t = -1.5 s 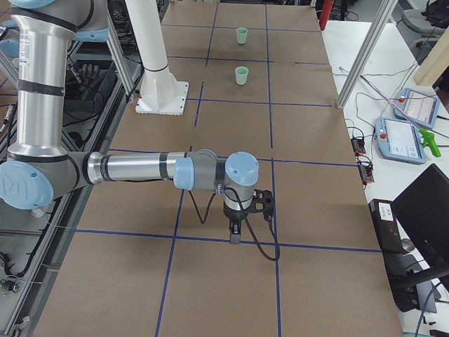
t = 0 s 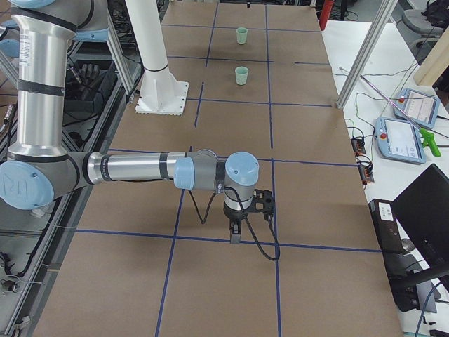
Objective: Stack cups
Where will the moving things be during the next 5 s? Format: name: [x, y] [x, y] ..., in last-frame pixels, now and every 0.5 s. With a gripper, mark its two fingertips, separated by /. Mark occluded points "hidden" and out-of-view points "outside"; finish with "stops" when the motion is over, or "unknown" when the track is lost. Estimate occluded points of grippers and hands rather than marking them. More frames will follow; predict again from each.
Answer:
light green cup: [241, 36] [241, 36] [241, 36] [241, 35] [241, 35] [242, 32] [245, 30] [245, 45] [244, 53] [243, 60] [242, 63]
right gripper: [248, 8]/[248, 6] [247, 18]/[247, 16] [245, 28]/[245, 26] [243, 29]/[243, 27] [242, 30]/[242, 28] [242, 28]/[242, 26] [245, 25]/[245, 24] [244, 40]/[245, 39] [243, 48]/[244, 47] [242, 55]/[242, 53] [240, 57]/[241, 56]

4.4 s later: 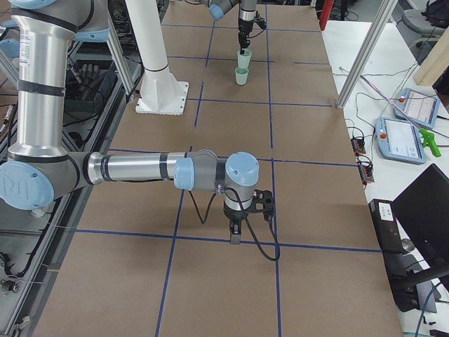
light green cup: [243, 59] [242, 62] [241, 66] [241, 70] stops

